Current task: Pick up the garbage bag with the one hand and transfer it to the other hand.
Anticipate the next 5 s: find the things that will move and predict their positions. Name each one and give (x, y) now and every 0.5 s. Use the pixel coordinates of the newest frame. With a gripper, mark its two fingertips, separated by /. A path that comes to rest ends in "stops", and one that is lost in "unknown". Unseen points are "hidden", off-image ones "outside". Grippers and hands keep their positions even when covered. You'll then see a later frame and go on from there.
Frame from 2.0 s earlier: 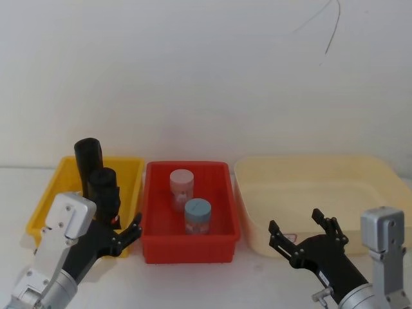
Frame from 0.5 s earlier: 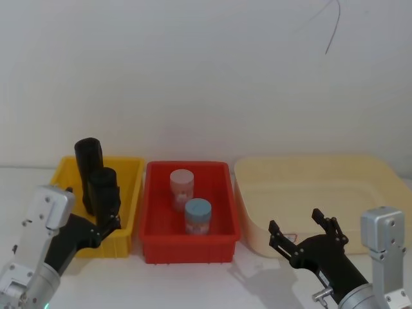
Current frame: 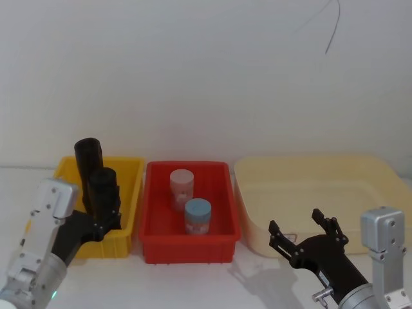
black garbage bag roll: (106, 201) (107, 198) (109, 194) (116, 182) (149, 160) (196, 158) (239, 166) (282, 174) (293, 178) stops
robot's left gripper: (76, 188)/(119, 203) (92, 186)/(127, 198) (101, 182)/(121, 188) (110, 158)/(129, 164) (145, 134)/(163, 143) (202, 128)/(219, 140) (270, 139)/(286, 152) (295, 147)/(310, 161) (300, 151)/(316, 165) stops
robot's right gripper: (272, 225)/(314, 213) (272, 225)/(314, 213) (272, 225)/(314, 213) (272, 225)/(314, 213) (272, 225)/(314, 213) (272, 225)/(314, 213) (272, 225)/(314, 213) (272, 225)/(314, 213) (272, 226)/(313, 214) (274, 221)/(315, 211) (279, 209)/(320, 200)

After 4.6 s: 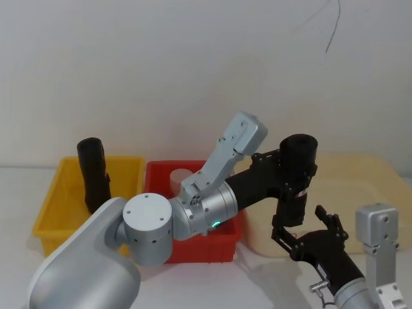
black garbage bag roll: (295, 180) (295, 180) (295, 180) (295, 180) (297, 181) (317, 184) (350, 187) (373, 198) (368, 206) stops
robot's left gripper: (302, 153)/(317, 167) (302, 153)/(317, 167) (302, 153)/(317, 167) (302, 153)/(317, 167) (300, 151)/(320, 169) (293, 145)/(326, 176) (293, 145)/(326, 176) (291, 145)/(324, 175) (255, 135)/(290, 161) (193, 127)/(232, 147) (124, 122)/(168, 135)
robot's right gripper: (275, 220)/(317, 210) (278, 207)/(319, 198) (272, 200)/(311, 194) (275, 198)/(297, 195) (274, 199)/(295, 195) (285, 199)/(306, 196) (330, 189)/(351, 187) (361, 183)/(392, 179) (355, 166)/(395, 154) (314, 161)/(352, 145) (265, 194)/(301, 175)

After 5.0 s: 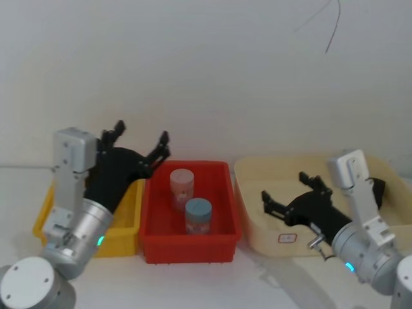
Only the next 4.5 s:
small jar with blue lid: (198, 218) (198, 218) (198, 218) (198, 218) (198, 218) (198, 216) (200, 211) (202, 207) (229, 174) (277, 163)
robot's left gripper: (124, 122)/(168, 135) (48, 118)/(96, 122) (10, 118)/(61, 119) outside/(50, 118) outside/(47, 117) stops
robot's right gripper: (265, 194)/(301, 175) (231, 215)/(265, 194) (209, 211)/(241, 191) (199, 210)/(229, 191) (192, 213)/(221, 195) (184, 215)/(213, 196) (185, 217)/(207, 202) (189, 209)/(208, 196) (215, 164)/(236, 154) (271, 151)/(294, 143)

